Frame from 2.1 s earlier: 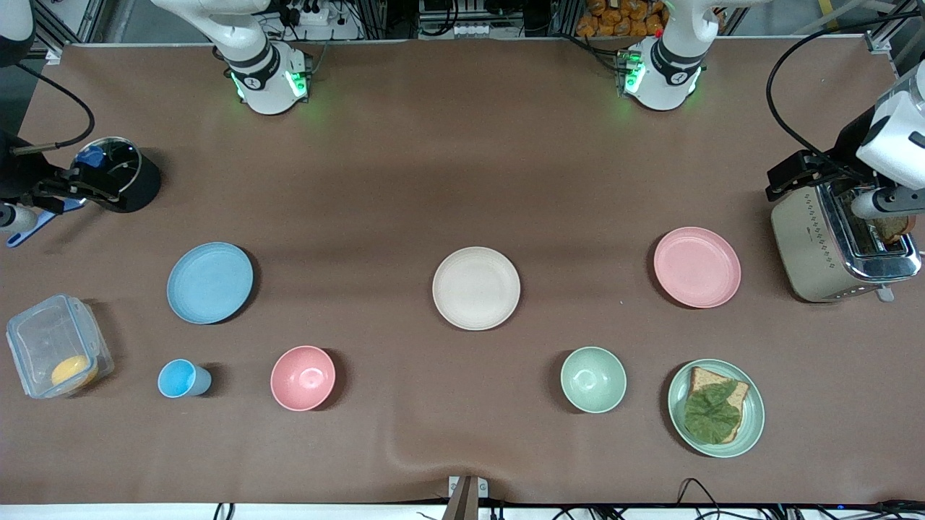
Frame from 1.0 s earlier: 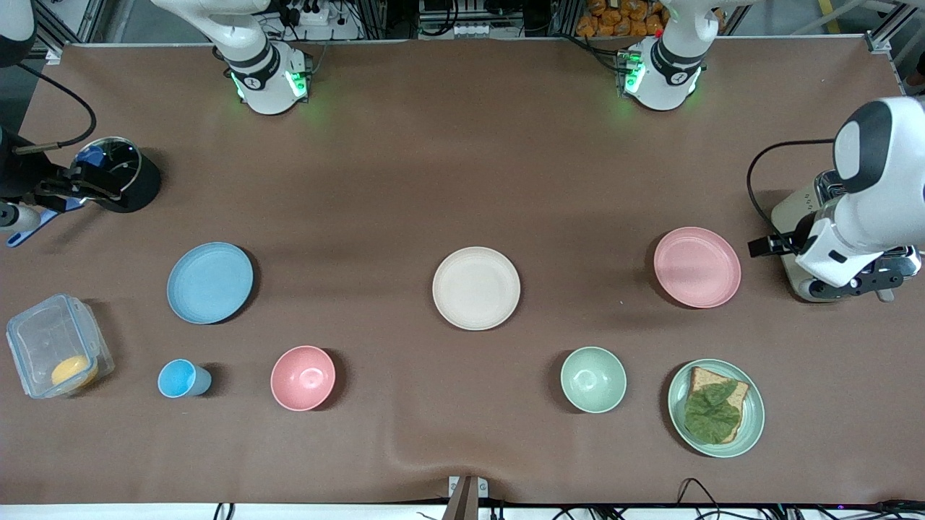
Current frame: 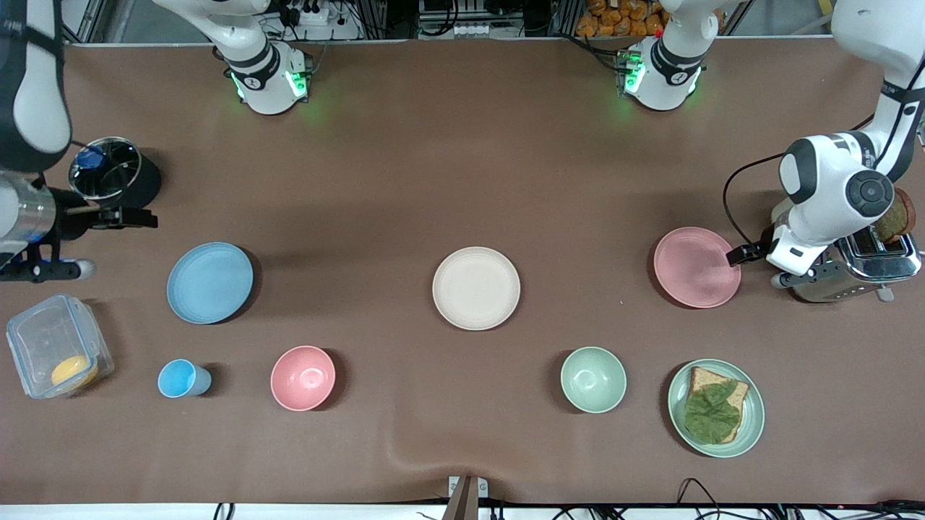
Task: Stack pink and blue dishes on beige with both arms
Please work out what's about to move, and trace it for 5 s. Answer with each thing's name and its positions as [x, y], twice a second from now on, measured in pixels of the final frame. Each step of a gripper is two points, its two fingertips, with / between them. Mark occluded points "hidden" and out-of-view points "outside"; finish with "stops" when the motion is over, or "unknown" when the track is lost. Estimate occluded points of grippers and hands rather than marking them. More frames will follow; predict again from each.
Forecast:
pink plate: [697, 267] [697, 267] [699, 268] [701, 269] [698, 275] [693, 281] [684, 286] [675, 290] [660, 292] [627, 293] [561, 280]
blue plate: [210, 282] [210, 282] [210, 282] [210, 282] [213, 283] [214, 284] [210, 281] [205, 279] [203, 271] [215, 260] [250, 265]
robot's left gripper: [733, 264]/[770, 254] [728, 267]/[763, 257] [729, 267]/[754, 260] [734, 267]/[743, 264] [738, 267]/[741, 266] [735, 275]/[737, 275] [720, 279]/[722, 279] [719, 283]/[721, 282] [707, 285]/[709, 284] [673, 284]/[676, 283] [599, 264]/[601, 264]
robot's right gripper: [107, 224]/[154, 222] [114, 258]/[150, 259] [147, 274]/[180, 275] [162, 280]/[193, 282] [177, 281]/[185, 282] [179, 278]/[182, 278] [176, 276]/[177, 276] [163, 273]/[164, 273] [160, 266]/[161, 266] [173, 248]/[174, 249] [213, 234]/[214, 235]

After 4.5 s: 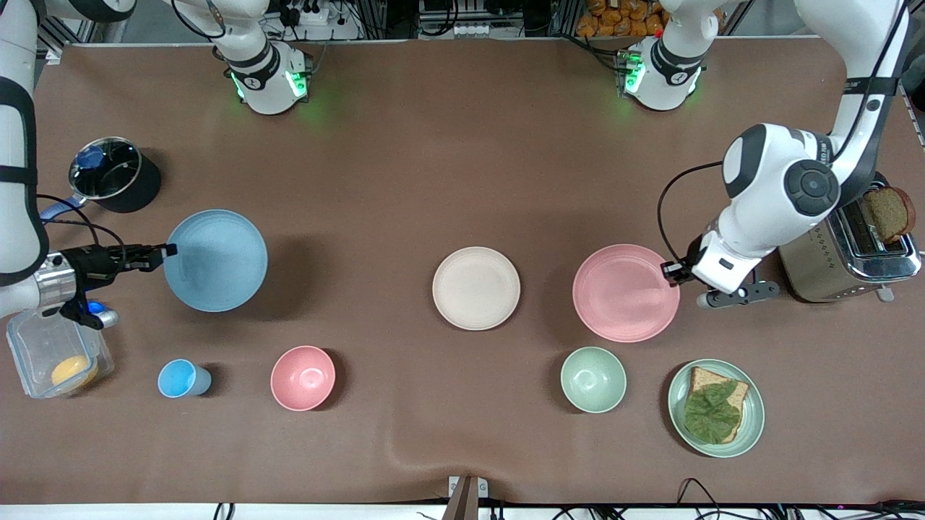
pink plate: [626, 293] [559, 279] [503, 270] [487, 276] [478, 280] stops
blue plate: [215, 260] [251, 265] [290, 266] [322, 258] [339, 256] [354, 256] [401, 271] [422, 271] [445, 269] [466, 266] [474, 267]
robot's left gripper: [672, 283]/[674, 283] [597, 264]/[599, 263] [543, 262]/[545, 261] [524, 267]/[526, 267] [519, 273]/[521, 273] [513, 273]/[515, 272] [512, 275]/[517, 274] [537, 303]/[569, 296] [612, 304]/[654, 291] [697, 292]/[745, 276] [753, 270]/[809, 260]
robot's right gripper: [174, 247]/[175, 248] [214, 234]/[215, 235] [250, 228]/[250, 230] [298, 217]/[299, 218] [297, 216]/[298, 218] [312, 218]/[313, 219] [365, 235]/[366, 236] [379, 237]/[380, 238] [419, 232]/[420, 233] [439, 230]/[440, 231] [451, 232]/[451, 233]

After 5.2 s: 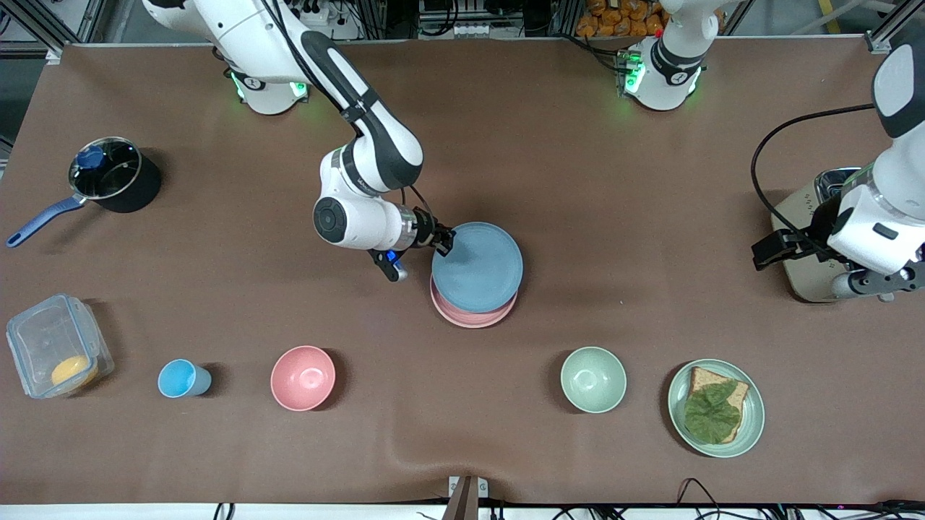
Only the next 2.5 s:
robot's left gripper: [759, 266]/[816, 257] [791, 247]/[854, 241] [805, 210]/[874, 209] [801, 196]/[866, 195] [791, 177]/[852, 174] [780, 176]/[841, 174]
robot's right gripper: [451, 233]/[452, 234] [448, 235]/[450, 237] [435, 220]/[451, 242] [305, 220]/[341, 242] [164, 240]/[205, 239] [118, 205]/[169, 199]

